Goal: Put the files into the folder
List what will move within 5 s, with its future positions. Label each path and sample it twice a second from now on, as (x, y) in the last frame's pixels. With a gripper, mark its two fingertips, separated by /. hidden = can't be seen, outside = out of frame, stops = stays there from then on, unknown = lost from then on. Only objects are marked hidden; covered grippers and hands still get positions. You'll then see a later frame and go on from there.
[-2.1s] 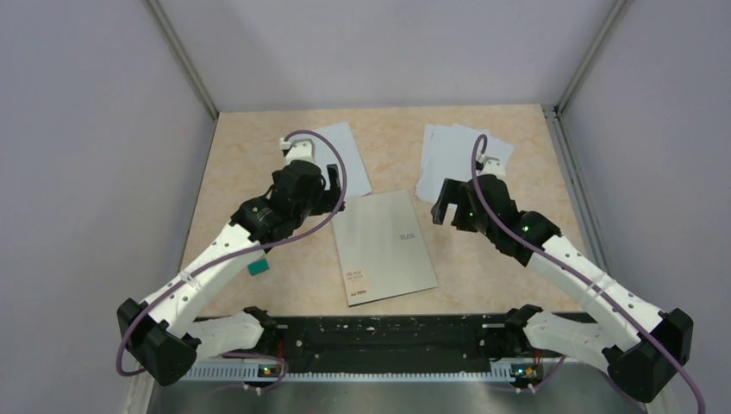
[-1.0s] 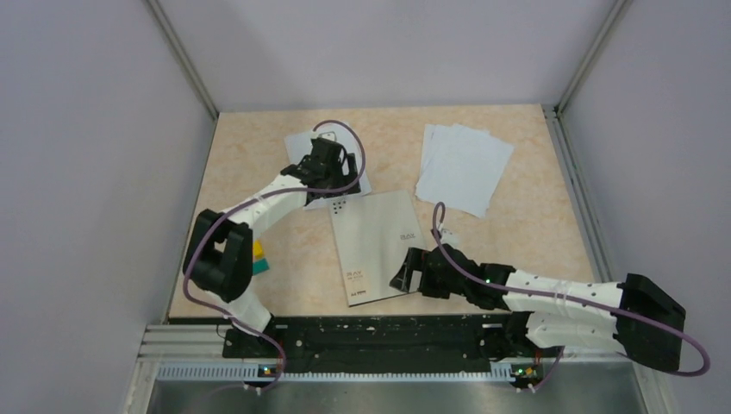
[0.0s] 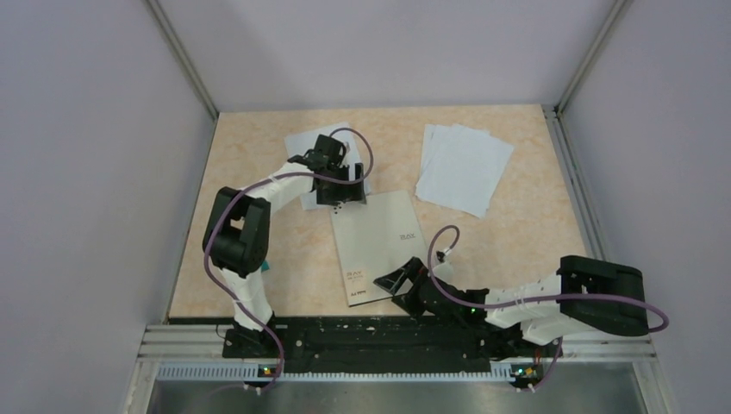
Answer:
grey folder with black interior: (383, 248) (386, 242) (388, 235) (383, 227) (375, 221) (369, 221) (364, 226) (358, 231) (357, 231) (349, 234) (343, 236)
single white paper sheet: (327, 165) (327, 165) (324, 162) (320, 158) (318, 156) stops
robot's left gripper: (338, 204)/(364, 201) (338, 210)/(364, 207) (343, 214)/(366, 211) (345, 214)/(364, 211) (343, 205)/(363, 201) (347, 168)/(377, 158) (339, 169)/(364, 164) (334, 174)/(360, 171) (333, 176)/(361, 172) (340, 178)/(354, 176) (342, 179)/(342, 179)
robot's right gripper: (375, 280)/(391, 297) (396, 266)/(406, 284) (404, 261)/(412, 272) (399, 262)/(402, 264) (391, 255)/(391, 255) (380, 254)/(380, 254) (365, 262)/(365, 262) (365, 265)/(365, 265) (361, 265)/(361, 265) (362, 265)/(362, 265) (362, 265)/(376, 259)

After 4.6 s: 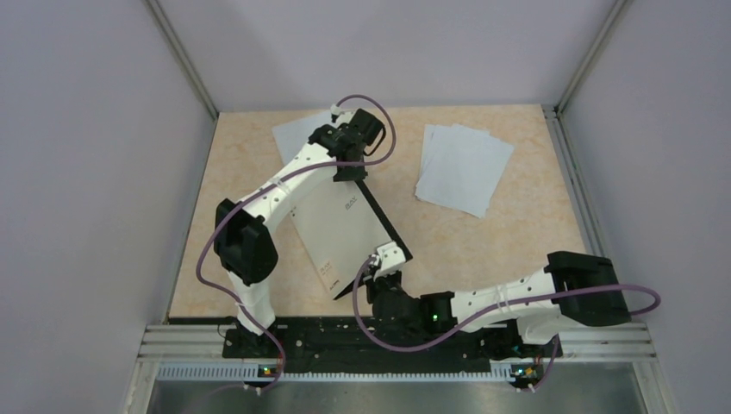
grey folder with black interior: (347, 234) (342, 236) (338, 237) (337, 238) (338, 239) (340, 243) (345, 248) (353, 253) (369, 256) (380, 257) (378, 259)
robot's left gripper: (342, 178)/(352, 177) (341, 178)/(341, 178) (339, 180)/(339, 180) (340, 181)/(340, 181) (341, 182)/(341, 182) (333, 186)/(355, 184) (316, 195)/(328, 196) (313, 201)/(313, 201) (324, 207)/(324, 207) (328, 221)/(328, 221) (314, 225)/(320, 224)
robot's right gripper: (363, 265)/(364, 265) (360, 265)/(384, 255) (349, 247)/(372, 240) (354, 238)/(376, 235) (344, 241)/(356, 239) (338, 243)/(338, 243) (325, 248)/(325, 248) (313, 252)/(341, 245) (397, 218)/(430, 217) (411, 231)/(447, 229) (403, 243)/(438, 240)

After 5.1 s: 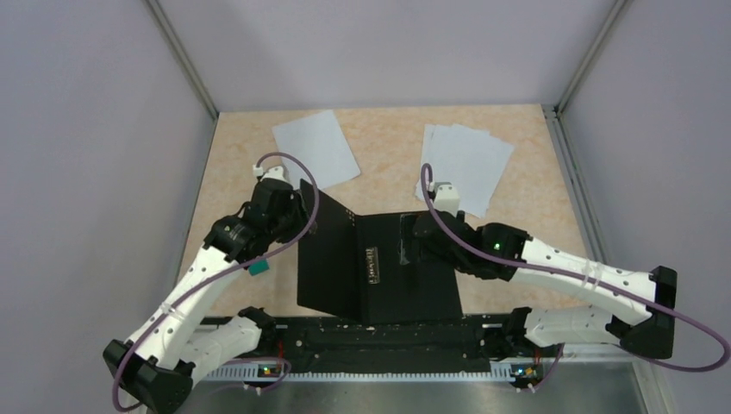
robot's left gripper: (299, 228)/(314, 224) (259, 211)/(286, 200) (274, 228)/(297, 220) (296, 228)/(316, 221) (323, 259)/(340, 253) (316, 269)/(329, 262) (318, 268)/(323, 266) stops
robot's right gripper: (400, 247)/(434, 243) (380, 261)/(407, 257) (364, 267)/(389, 260) (383, 263)/(393, 261) (385, 261)/(401, 258) (389, 267)/(397, 265) (389, 269)/(394, 267) (390, 275)/(393, 274) stops

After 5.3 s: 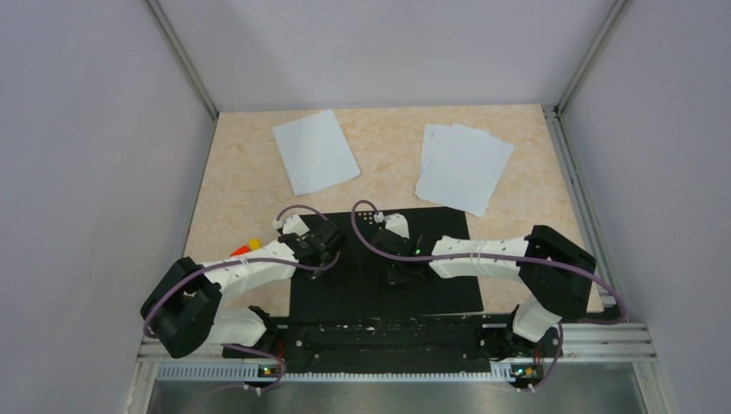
robot's left gripper: (321, 265)/(321, 265) (321, 263)/(321, 263) (321, 264)/(321, 264) (321, 263)/(321, 263) (321, 263)/(321, 263) (321, 263)/(321, 263) (321, 263)/(321, 263) (323, 261)/(323, 261) (324, 261)/(324, 261) (325, 260)/(325, 260) (323, 248)/(334, 243)
robot's right gripper: (393, 274)/(394, 273) (392, 272)/(395, 271) (390, 268)/(392, 267) (389, 269)/(393, 268) (390, 270)/(393, 269) (393, 270)/(394, 269) (394, 270)/(396, 270) (397, 268)/(399, 268) (400, 265)/(402, 264) (395, 255)/(413, 251) (408, 240)/(423, 239)

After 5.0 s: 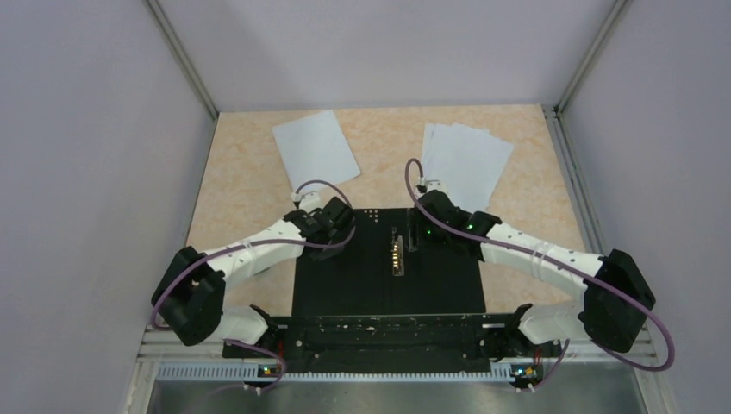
single white paper sheet: (316, 152) (316, 152) (316, 152) (316, 152) (318, 151) (329, 156) (353, 176) (363, 213) (369, 226) (374, 232) (377, 237)
robot's left gripper: (323, 252)/(332, 248) (290, 197)/(309, 183) (280, 195)/(294, 178) (288, 185)/(298, 171) (293, 180)/(298, 173) (302, 159)/(302, 159) (329, 181)/(329, 181) (333, 234)/(333, 234) (339, 244)/(339, 244) (345, 256)/(345, 256) (350, 268)/(350, 268)
robot's right gripper: (408, 241)/(421, 240) (385, 172)/(406, 176) (354, 163)/(372, 166) (346, 160)/(363, 164) (342, 159)/(358, 163) (349, 157)/(367, 163) (381, 165)/(401, 176) (391, 220)/(412, 230) (387, 224)/(407, 233) (384, 218)/(401, 226) (389, 221)/(399, 226)

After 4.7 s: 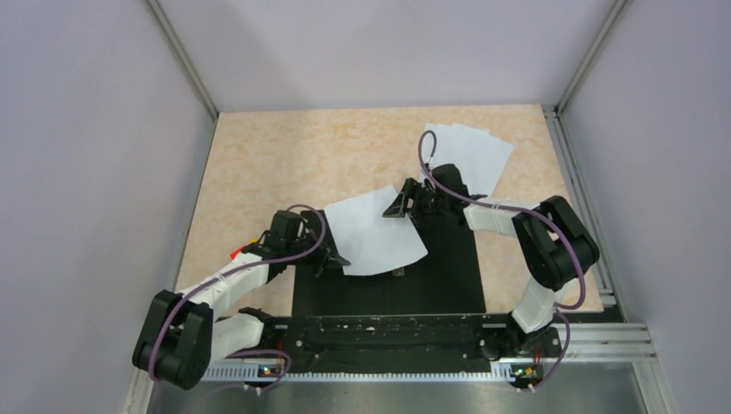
single white paper sheet: (375, 232) (379, 241) (383, 250) (412, 247) (429, 258) (436, 262) (434, 262) (433, 263) (436, 264) stops
robot's left gripper: (349, 263)/(349, 263) (352, 272)/(352, 272) (350, 277)/(350, 277) (381, 271)/(381, 271) (409, 286)/(409, 286) (403, 288)/(403, 288) (402, 290)/(403, 290) (386, 291)/(398, 290) (378, 286)/(385, 285) (374, 278)/(380, 277) (390, 185)/(410, 181)
robot's right gripper: (384, 215)/(398, 222) (393, 229)/(402, 233) (397, 235)/(403, 238) (427, 232)/(427, 232) (458, 244)/(458, 244) (455, 242)/(455, 242) (452, 242)/(452, 242) (452, 243)/(452, 243) (451, 245)/(457, 246) (451, 233)/(481, 238) (480, 186)/(502, 205)

